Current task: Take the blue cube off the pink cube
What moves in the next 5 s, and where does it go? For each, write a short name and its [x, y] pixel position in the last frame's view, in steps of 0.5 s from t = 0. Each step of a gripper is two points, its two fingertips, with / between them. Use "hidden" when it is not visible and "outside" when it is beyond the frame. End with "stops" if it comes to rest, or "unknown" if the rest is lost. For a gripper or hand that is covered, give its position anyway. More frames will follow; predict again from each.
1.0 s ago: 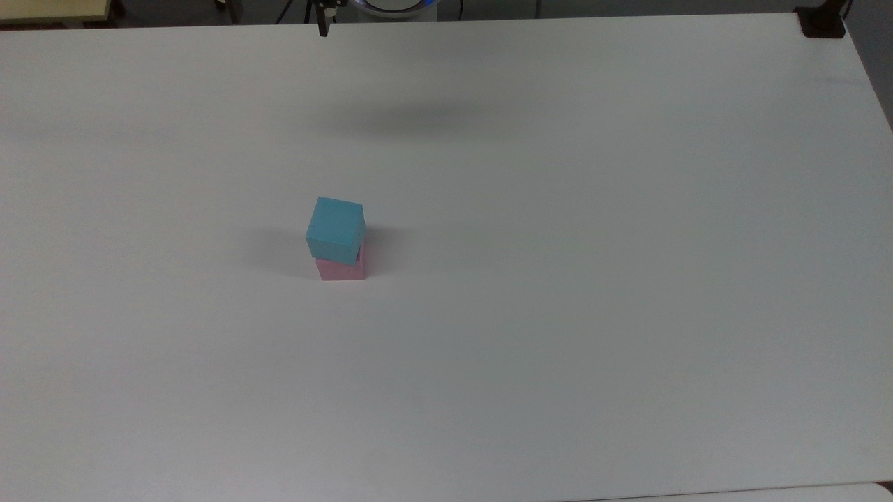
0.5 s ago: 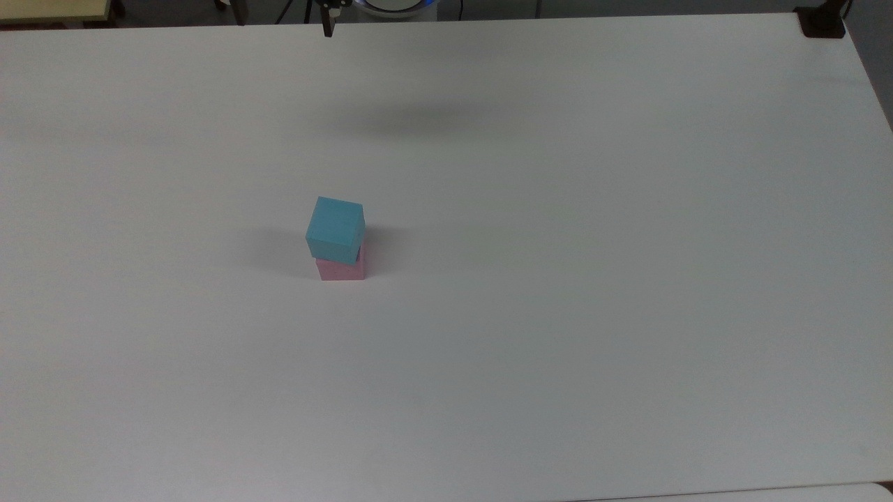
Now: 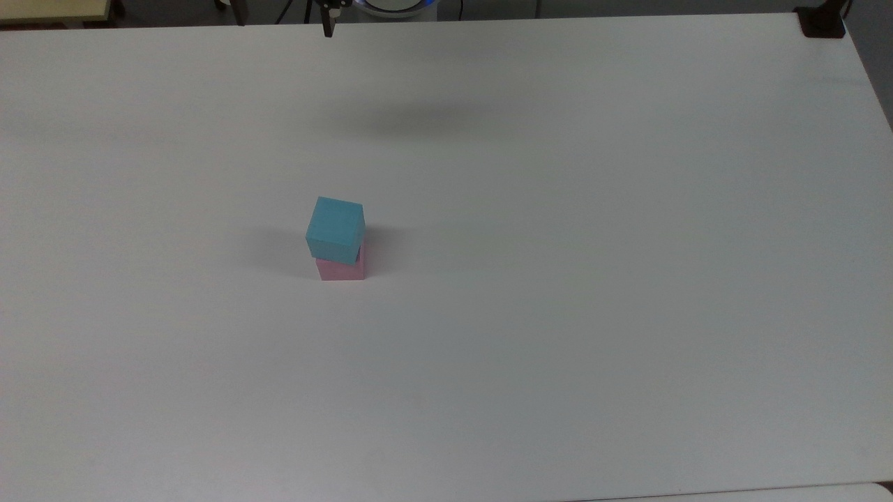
blue cube: [335, 230] [335, 230] [335, 230] [335, 230] [335, 230] [335, 230] [335, 230] [335, 230] [267, 183] [194, 143] [170, 160]
black robot gripper: [241, 25]/[329, 36] [243, 25]/[331, 36] [248, 54]/[333, 60] [257, 117]/[338, 120] [272, 165]/[347, 177] [283, 194]/[354, 208] [302, 211]/[370, 225] [313, 213]/[362, 227] [242, 166]/[292, 179] [166, 130]/[214, 138] [144, 145]/[188, 154]

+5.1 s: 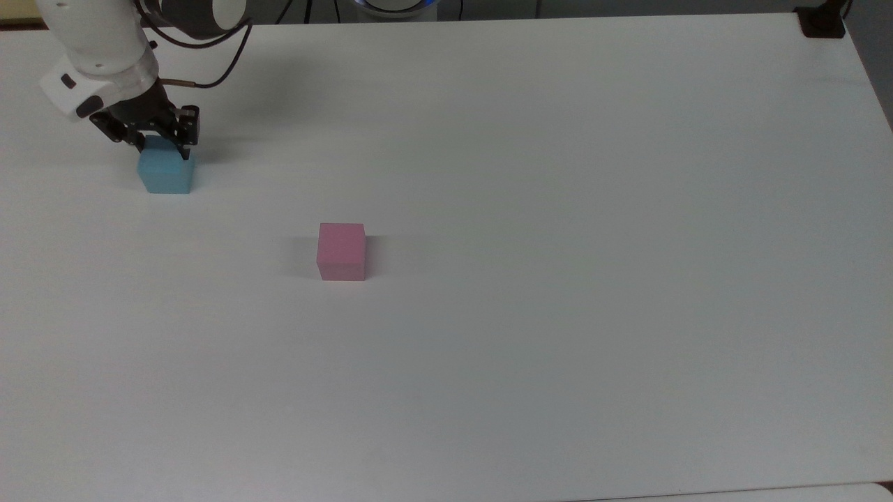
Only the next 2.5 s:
black robot gripper: [142, 149]/[186, 159] [124, 149]/[188, 153] [150, 66]/[220, 82] [225, 26]/[304, 46] [269, 36]/[356, 51] [274, 42]/[360, 53]

